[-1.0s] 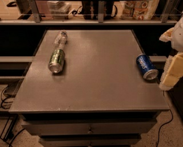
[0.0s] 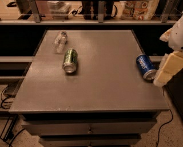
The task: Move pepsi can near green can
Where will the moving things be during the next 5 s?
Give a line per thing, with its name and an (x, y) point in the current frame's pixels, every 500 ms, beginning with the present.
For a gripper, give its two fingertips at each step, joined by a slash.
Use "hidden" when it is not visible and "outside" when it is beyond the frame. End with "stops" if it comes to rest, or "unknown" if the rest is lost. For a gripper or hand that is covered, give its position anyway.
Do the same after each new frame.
blue pepsi can: (147, 67) (147, 67) (147, 67) (147, 67) (147, 67) (144, 65) (138, 62) (130, 57) (122, 57) (116, 57) (107, 56)
green can: (70, 61) (75, 61) (80, 61) (83, 61) (85, 61) (83, 61) (80, 61) (77, 61) (73, 61) (71, 61) (71, 61)
robot gripper: (158, 84)/(161, 39) (151, 80)/(159, 45) (146, 76)/(153, 58) (144, 76)/(151, 61) (142, 79)/(150, 63) (143, 77)/(147, 63) (141, 74)/(144, 60) (135, 70)/(138, 56) (129, 69)/(132, 56) (122, 69)/(125, 56) (110, 67)/(114, 55)

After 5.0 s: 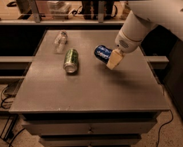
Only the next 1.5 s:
blue pepsi can: (107, 56) (99, 55) (93, 56) (91, 56)
robot gripper: (110, 67)/(114, 55) (100, 66)/(105, 55) (93, 65)/(101, 54) (90, 64)/(100, 53)

